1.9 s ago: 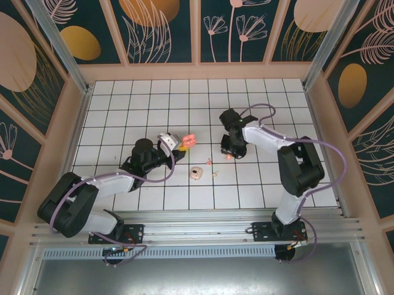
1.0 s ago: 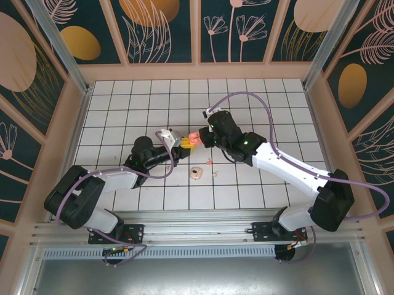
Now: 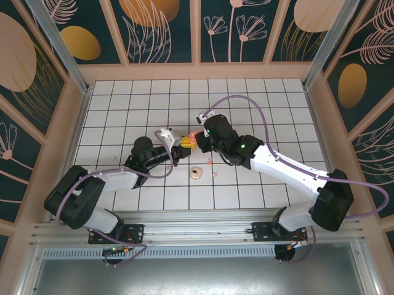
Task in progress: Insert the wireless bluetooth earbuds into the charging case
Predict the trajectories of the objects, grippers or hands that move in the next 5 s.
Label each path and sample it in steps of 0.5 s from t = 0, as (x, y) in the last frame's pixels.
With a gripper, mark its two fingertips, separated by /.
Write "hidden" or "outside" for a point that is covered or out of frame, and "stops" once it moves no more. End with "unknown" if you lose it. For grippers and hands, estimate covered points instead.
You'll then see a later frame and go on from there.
pink charging case: (195, 137) (195, 137) (195, 135) (195, 135) (194, 135) (191, 134) (178, 131) (172, 131) stops
pink earbud: hidden hidden hidden (196, 137) (195, 137) (193, 135) (179, 132) (174, 132) stops
robot's left gripper: (193, 141)/(194, 144) (193, 141)/(194, 144) (193, 140)/(194, 142) (193, 139)/(194, 141) (193, 140)/(194, 142) (190, 137)/(191, 139) (175, 136)/(177, 138) (170, 136)/(172, 137) stops
robot's right gripper: (199, 135)/(203, 134) (201, 135)/(205, 133) (195, 138)/(205, 133) (203, 129)/(213, 127) (201, 134)/(209, 133) (206, 133)/(215, 132) (210, 148)/(217, 150) (197, 155)/(204, 155) (203, 159)/(210, 159) (209, 165)/(216, 165) (206, 162)/(216, 162)

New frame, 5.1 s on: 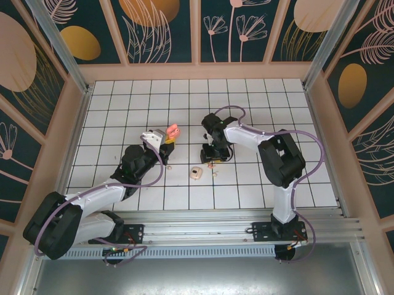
pink charging case: (173, 132) (173, 132) (173, 132) (173, 132) (173, 132) (173, 132) (174, 131) (180, 130) (182, 129) (181, 129) (180, 125)
pink earbud: (175, 133) (175, 133) (175, 133) (175, 133) (175, 133) (175, 133) (176, 132) (183, 131) hidden hidden hidden
robot's left gripper: (171, 137)/(173, 139) (171, 137)/(173, 139) (171, 137)/(173, 139) (171, 137)/(174, 139) (171, 137)/(174, 138) (171, 137)/(174, 138) (172, 137)/(174, 138) (179, 136)/(181, 137) (181, 133)/(183, 135) (181, 133)/(183, 135) (179, 130)/(181, 133)
robot's right gripper: (206, 163)/(215, 162) (205, 165)/(213, 165) (205, 168)/(213, 167) (205, 164)/(213, 162) (206, 166)/(213, 164) (206, 166)/(212, 165) (209, 165)/(213, 164) (200, 129)/(204, 129) (188, 122)/(192, 122) (182, 120)/(186, 119) (179, 124)/(183, 123)

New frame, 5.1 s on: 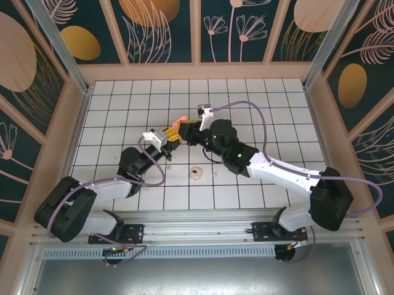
pink charging case: (180, 124) (179, 123) (180, 124) (181, 125) (181, 125) (181, 125) (180, 124) (181, 125) (183, 127) (188, 130) (193, 134)
pink earbud: hidden hidden hidden hidden hidden hidden hidden hidden (186, 128) (191, 131) (197, 135)
pink earbud: hidden hidden hidden hidden hidden hidden hidden hidden (181, 131) (186, 134) (191, 136)
robot's left gripper: (179, 130)/(181, 132) (178, 129)/(180, 131) (178, 130)/(180, 132) (178, 130)/(180, 132) (178, 131)/(181, 133) (179, 131)/(181, 133) (179, 131)/(181, 133) (179, 130)/(181, 133) (180, 132)/(182, 134) (184, 133)/(185, 136) (191, 138)/(192, 141)
robot's right gripper: (179, 124)/(183, 123) (176, 125)/(179, 124) (177, 126)/(182, 125) (177, 125)/(184, 125) (180, 125)/(188, 124) (183, 127)/(196, 125) (181, 128)/(194, 126) (183, 126)/(196, 124) (193, 121)/(204, 120) (190, 126)/(200, 125) (195, 123)/(201, 119)

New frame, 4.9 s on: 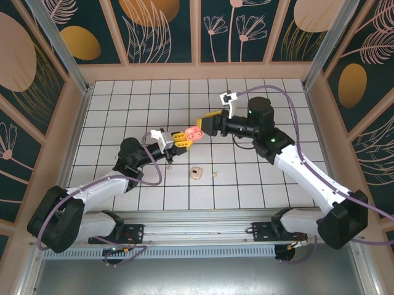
pink charging case: (193, 133) (194, 136) (195, 139) (209, 125) (221, 129) (225, 138) stops
robot's left gripper: (190, 137)/(191, 140) (192, 140)/(193, 142) (192, 139)/(193, 141) (202, 119)/(204, 120) (218, 133)/(219, 133) (222, 139)/(224, 138) (224, 138)/(226, 137) (219, 139)/(224, 135) (206, 126)/(215, 123) (191, 146)/(201, 145) (191, 163)/(201, 165)
robot's right gripper: (198, 121)/(205, 117) (191, 131)/(195, 128) (199, 137)/(202, 132) (242, 119)/(251, 125) (249, 132)/(257, 139) (248, 131)/(256, 138) (247, 131)/(256, 138) (247, 131)/(255, 138) (243, 135)/(252, 142) (229, 145)/(239, 151) (233, 145)/(242, 152)

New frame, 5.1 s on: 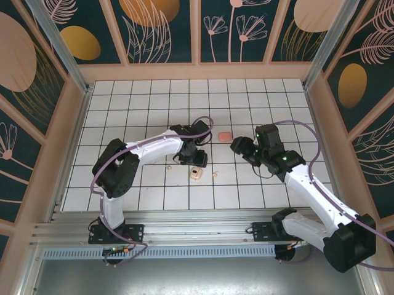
beige charging case: (196, 173) (195, 174) (192, 175) (196, 172) (207, 159) (215, 149) (217, 147) (217, 145) (217, 142) (219, 141) (221, 140)
robot's left gripper: (191, 164)/(202, 165) (191, 169)/(201, 171) (188, 172)/(200, 174) (190, 171)/(197, 173) (208, 152)/(215, 151) (210, 146)/(217, 143) (212, 145)/(218, 142) (213, 143)/(219, 140) (212, 141)/(218, 137) (217, 139)/(223, 135) (218, 139)/(223, 134)
robot's right gripper: (233, 145)/(243, 152) (234, 148)/(243, 155) (236, 150)/(245, 157) (238, 149)/(246, 156) (225, 146)/(233, 148) (218, 158)/(226, 157) (216, 152)/(224, 152) (214, 151)/(221, 150) (215, 148)/(220, 148) (225, 150)/(234, 149) (223, 151)/(232, 148)

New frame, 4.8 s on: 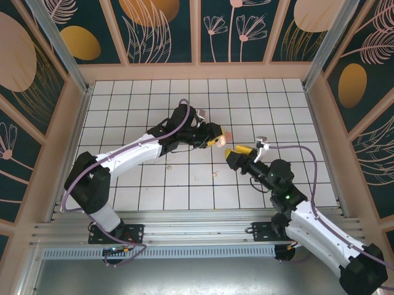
beige charging case: (220, 141) (221, 140) (222, 140) (222, 139) (224, 137) (218, 135) (208, 134) (198, 133) (190, 136) (183, 142) (177, 147)
robot's left gripper: (218, 139)/(223, 134) (218, 139)/(223, 134) (218, 140)/(223, 135) (216, 140)/(224, 132) (195, 136)/(204, 130) (181, 132)/(190, 133) (180, 134)/(186, 145) (170, 132)/(174, 144) (171, 140)/(173, 154) (172, 141)/(174, 155) (176, 146)/(177, 153)
robot's right gripper: (227, 150)/(236, 147) (220, 148)/(228, 145) (219, 144)/(224, 143) (221, 144)/(224, 143) (228, 141)/(230, 140) (218, 139)/(220, 137) (210, 133)/(212, 130) (204, 136)/(205, 133) (189, 142)/(189, 138) (185, 149)/(185, 145) (183, 151)/(183, 147)

